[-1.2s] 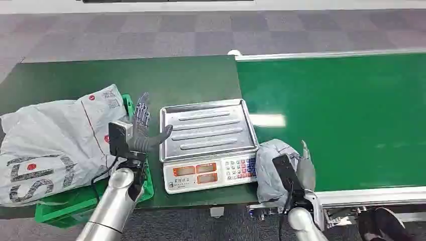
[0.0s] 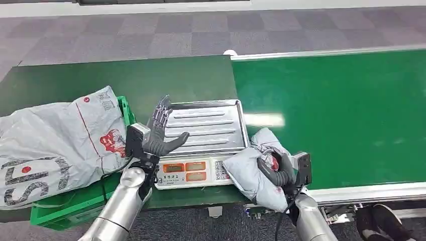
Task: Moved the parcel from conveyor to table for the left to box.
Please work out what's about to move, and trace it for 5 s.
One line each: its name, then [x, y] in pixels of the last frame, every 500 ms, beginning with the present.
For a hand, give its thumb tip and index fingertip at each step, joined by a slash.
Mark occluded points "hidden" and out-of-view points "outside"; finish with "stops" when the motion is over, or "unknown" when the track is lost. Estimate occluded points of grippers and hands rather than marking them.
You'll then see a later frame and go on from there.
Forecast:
small grey plastic parcel: [261, 170] [275, 152] [269, 141] [248, 136] [228, 130] [228, 130] [212, 133] [214, 137] [220, 143] [217, 142] [200, 129]
left robot hand: [187, 134]/[168, 96] [182, 139]/[163, 102] [180, 137]/[160, 102] [180, 132]/[159, 97] [180, 127]/[158, 93] [179, 119]/[154, 84] [179, 113]/[154, 75] [190, 123]/[187, 94] [203, 142]/[220, 128] [203, 146]/[216, 134] [192, 131]/[200, 117]
right robot hand: [258, 160]/[269, 150] [277, 137]/[291, 130] [270, 125]/[284, 114] [247, 119]/[257, 102] [224, 113]/[230, 89] [249, 103]/[262, 75] [258, 96]/[265, 72] [265, 98]/[266, 78] [273, 110]/[278, 88] [275, 122]/[284, 99] [279, 126]/[288, 105]

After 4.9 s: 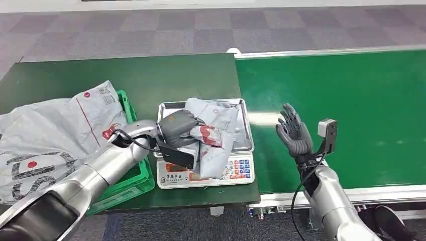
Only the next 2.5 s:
small grey plastic parcel: [206, 136] [129, 118] [54, 124] [35, 131] [41, 131] [47, 131]
left robot hand: [196, 137]/[204, 125] [124, 128]/[129, 109] [52, 142]/[47, 117] [63, 142]/[50, 112] [114, 127]/[97, 94] [164, 112]/[143, 76]
right robot hand: [278, 126]/[286, 104] [287, 133]/[297, 113] [297, 145]/[307, 124] [293, 143]/[304, 120] [280, 130]/[292, 105] [267, 116]/[280, 90]

